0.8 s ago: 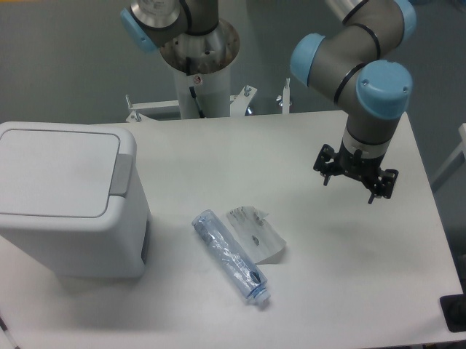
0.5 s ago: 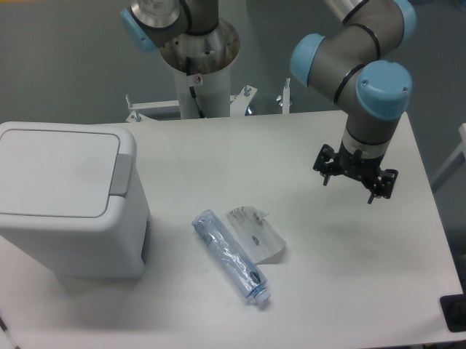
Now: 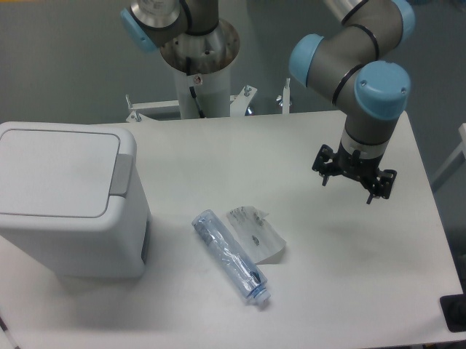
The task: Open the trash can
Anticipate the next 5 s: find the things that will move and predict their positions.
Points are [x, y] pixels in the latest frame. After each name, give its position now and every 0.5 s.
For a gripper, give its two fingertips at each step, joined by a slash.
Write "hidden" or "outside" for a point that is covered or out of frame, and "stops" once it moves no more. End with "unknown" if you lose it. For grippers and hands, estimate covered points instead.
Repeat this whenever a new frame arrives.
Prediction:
gripper: [370, 199]/[328, 183] [366, 200]/[325, 184] [366, 199]/[325, 184] [360, 199]/[316, 185] [326, 205]/[278, 193] [271, 209]/[221, 195] [237, 206]/[185, 190] [201, 205]/[149, 191] [184, 192]/[133, 178] [183, 193]/[132, 179] [177, 194]/[126, 179]

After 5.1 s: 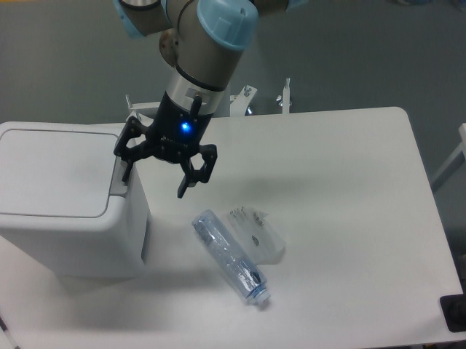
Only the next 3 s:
white trash can lid: [57, 173] [57, 173] [30, 156] [4, 138] [4, 144] stops
gripper: [177, 194]/[127, 179] [177, 196]/[126, 181] [175, 196]/[125, 181] [175, 197]/[125, 182] [194, 197]/[142, 182] [284, 210]/[234, 198] [336, 211]/[290, 199]

